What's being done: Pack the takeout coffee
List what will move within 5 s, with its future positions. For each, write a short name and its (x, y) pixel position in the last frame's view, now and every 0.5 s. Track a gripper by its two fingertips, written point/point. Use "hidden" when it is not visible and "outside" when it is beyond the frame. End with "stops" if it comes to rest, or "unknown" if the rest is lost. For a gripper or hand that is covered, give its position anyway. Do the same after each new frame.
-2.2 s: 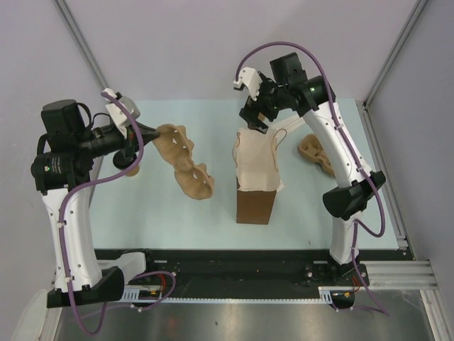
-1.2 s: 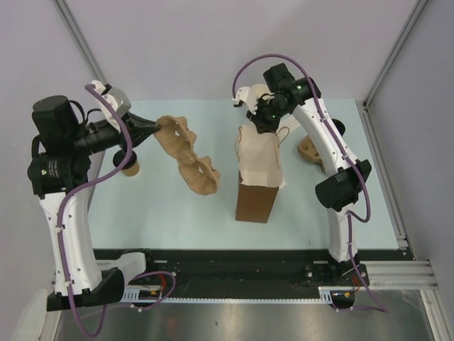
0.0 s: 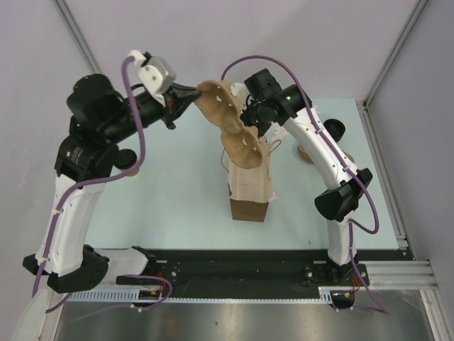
brown pulp cup carrier: (231, 125) (241, 140) (250, 153) (248, 169) (244, 187) (239, 192) (236, 188) (235, 191) (234, 197) (234, 202) (238, 204)
brown paper bag: (250, 179) (250, 179) (250, 179) (249, 179) (245, 181) (239, 182) (234, 186) (232, 187) (232, 189) (232, 191) (233, 193)
robot's left gripper: (200, 91)/(200, 91) (208, 96)/(208, 96) (231, 122)/(231, 122) (239, 140)/(239, 140) (240, 154)/(240, 154) (234, 164)/(234, 164) (232, 152)/(232, 152) (233, 161)/(233, 161) (234, 172)/(234, 172) (236, 178)/(236, 178) (239, 180)/(239, 180)
robot's right gripper: (250, 135)/(250, 135) (252, 135)/(252, 135) (254, 135)/(254, 135) (254, 136)/(254, 136) (251, 142)/(251, 142) (247, 145)/(247, 145) (244, 151)/(244, 151) (244, 152)/(244, 152) (242, 155)/(242, 155) stops

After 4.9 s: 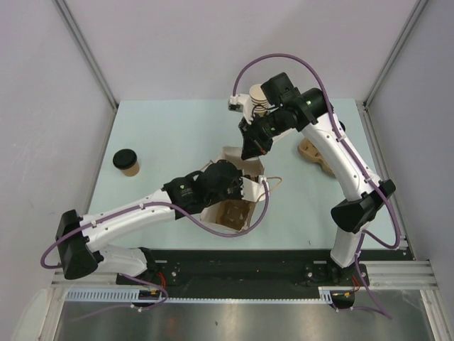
brown paper bag: (233, 191) (233, 199) (234, 198) (234, 199) (235, 197) (231, 193) (231, 193) (232, 193) (235, 195) (239, 199) (241, 193)
robot's left gripper: (238, 178)/(238, 178) (237, 185)/(237, 185) (236, 181)/(236, 181) (236, 189)/(236, 189) (237, 181)/(239, 188) (235, 169)/(240, 185) (236, 167)/(240, 185) (237, 167)/(238, 187) (223, 153)/(227, 178) (161, 131)/(183, 150) (153, 140)/(175, 145)
robot's right gripper: (242, 158)/(242, 158) (242, 161)/(242, 161) (242, 162)/(242, 162) (241, 162)/(241, 162) (244, 157)/(244, 157) (244, 156)/(244, 156) (245, 156)/(245, 156) (246, 156)/(246, 156) (249, 160)/(249, 160) (258, 163)/(258, 163) (253, 158)/(253, 158)

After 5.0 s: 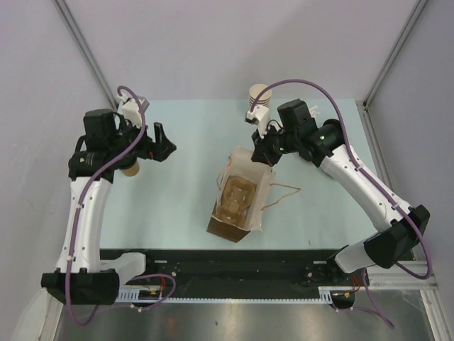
robot's left gripper: (153, 140)/(175, 146) (133, 139)/(157, 138) (114, 150)/(137, 146) (106, 158)/(129, 153) (111, 161)/(132, 155) (113, 161)/(134, 155) (114, 161)/(134, 155) (116, 161)/(134, 155) (119, 160)/(137, 156) stops
robot's right gripper: (253, 158)/(253, 158) (256, 151)/(256, 151) (259, 151)/(259, 151) stops

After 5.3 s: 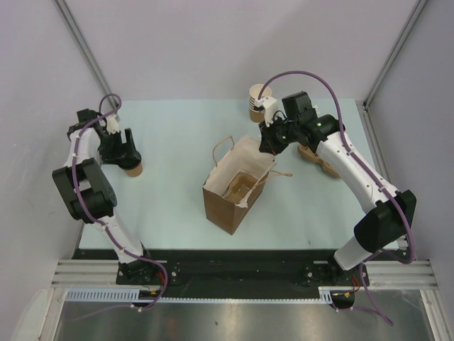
brown pulp cup carrier: (236, 195) (236, 195) (236, 195) (236, 195) (235, 195) (233, 190) (229, 186) (229, 186) (233, 186) (236, 192) (239, 198)
brown paper bag: (238, 186) (236, 186) (235, 185) (235, 185) (234, 185) (229, 183) (226, 180) (227, 179) (230, 180) (234, 186) (238, 192)
coffee cup with black lid: (131, 163) (134, 157) (156, 129) (203, 114) (238, 156) (224, 177) (222, 186) (225, 190) (224, 192) (223, 193) (221, 195)
robot's left gripper: (120, 163)/(139, 158) (122, 163)/(139, 158) (139, 120)/(156, 122) (199, 102)/(211, 122) (233, 146)/(240, 169) (222, 162)/(229, 184) (228, 171)/(233, 195) (229, 168)/(235, 191) (225, 174)/(231, 197) (226, 176)/(229, 200) (229, 179)/(229, 203)
robot's right gripper: (261, 149)/(261, 149) (259, 154)/(264, 150) (259, 150)/(270, 140) (259, 148)/(268, 139) (260, 149)/(260, 149) (256, 153)/(256, 153) (252, 152)/(252, 152) (245, 155)/(245, 155) (254, 160)/(254, 160) (265, 182)/(276, 169) (252, 161)/(259, 142)

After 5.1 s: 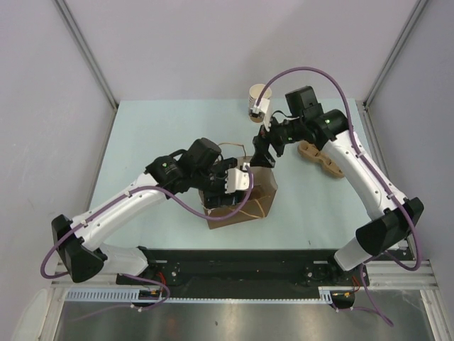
brown pulp cup carrier: (240, 198) (239, 196) (234, 190) (230, 194) (228, 200) stops
brown paper bag: (238, 193) (238, 189) (230, 187) (224, 195) (222, 203) (223, 205) (223, 204) (224, 203) (221, 202) stops
robot's left gripper: (229, 179)/(229, 203) (229, 178)/(229, 202) (221, 173)/(225, 197) (213, 188)/(217, 210) (220, 189)/(223, 212) (223, 192)/(225, 214) (226, 191)/(227, 214) (228, 189)/(230, 212) (223, 182)/(227, 205) (228, 188)/(230, 211) (229, 196)/(230, 219)
robot's right gripper: (250, 163)/(256, 144) (244, 161)/(244, 161) (241, 152)/(241, 152) (239, 176)/(239, 176) (237, 176)/(237, 176) (235, 177)/(235, 177) stops

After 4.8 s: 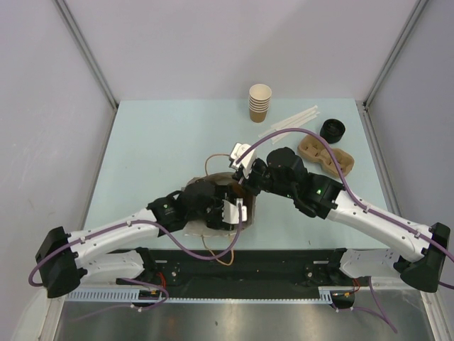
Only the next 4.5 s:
brown paper bag: (221, 204) (220, 202) (221, 193) (223, 185) (225, 182) (224, 181) (222, 182) stops
robot's left gripper: (228, 193)/(229, 216) (229, 198)/(231, 221) (230, 193)/(233, 214) (232, 189)/(237, 209) (236, 189)/(241, 207) (238, 188)/(243, 206) (233, 187)/(240, 207) (231, 185)/(238, 206) (236, 174)/(244, 197) (237, 169)/(245, 194)
robot's right gripper: (233, 175)/(233, 175) (233, 177)/(233, 177) (238, 168)/(238, 168) (243, 157)/(243, 157) (244, 151)/(244, 151) (243, 150)/(243, 150) (241, 151)/(241, 151) (238, 154)/(238, 154) stops

